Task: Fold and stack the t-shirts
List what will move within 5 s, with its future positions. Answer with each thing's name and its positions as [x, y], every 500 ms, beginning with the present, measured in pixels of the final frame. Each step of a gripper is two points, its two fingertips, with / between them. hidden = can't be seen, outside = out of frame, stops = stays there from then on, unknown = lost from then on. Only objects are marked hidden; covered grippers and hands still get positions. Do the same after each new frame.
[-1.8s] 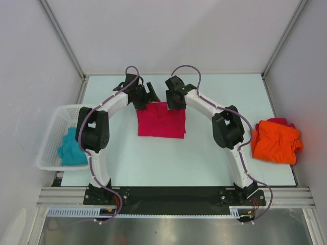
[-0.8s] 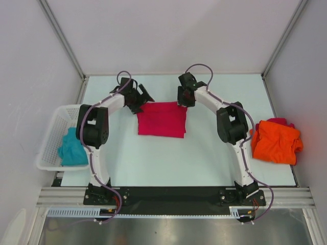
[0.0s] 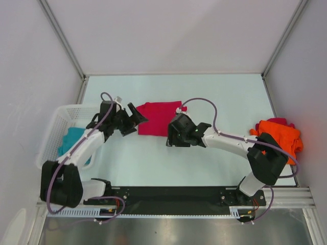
crimson t-shirt: [161, 119] [161, 119] [161, 119] [161, 119] [161, 119] [161, 119] [161, 119] [161, 119] [162, 118] [167, 121] [195, 131]
robot's left gripper: [136, 129]/[147, 120] [133, 118]/[145, 113] [131, 117]/[145, 114] [127, 134]/[142, 129] [123, 127]/[138, 121] [129, 129]/[143, 123] [132, 130]/[146, 123] [135, 124]/[148, 117] [141, 119]/[153, 112] [157, 120]/[163, 116] [189, 136]/[191, 134]
robot's right gripper: [167, 143]/[178, 144] [161, 136]/[172, 136] [162, 128]/[173, 130] [171, 129]/[179, 133] [172, 131]/[182, 134] [181, 127]/[192, 131] [180, 125]/[191, 129] [174, 118]/[185, 122] [168, 113]/[178, 118] [176, 121]/[176, 121] [200, 127]/[200, 127]

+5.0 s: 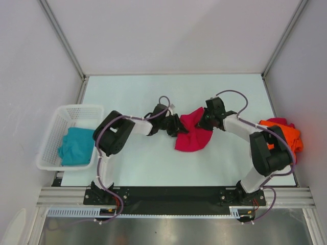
crimson t-shirt: [194, 131] [222, 137] [240, 141] [258, 134] [271, 133] [271, 136] stops
robot's left gripper: [186, 135]/[189, 133] [217, 141]/[219, 139] [230, 147]/[234, 138] [210, 144]/[212, 134] [205, 142]/[207, 132] [203, 142]/[205, 132] [202, 143]/[203, 134] [200, 144]/[201, 136] [195, 142]/[195, 132] [185, 138]/[187, 128] [163, 116]/[172, 113]
robot's right gripper: [198, 126]/[198, 126] [226, 130]/[226, 130] [248, 133]/[248, 133] [272, 127]/[272, 127] [293, 129]/[293, 129] [294, 131]/[302, 139] [282, 122]/[291, 130] [263, 132]/[270, 140] [273, 140]/[279, 148] [253, 107]/[263, 113] [185, 111]/[196, 113]

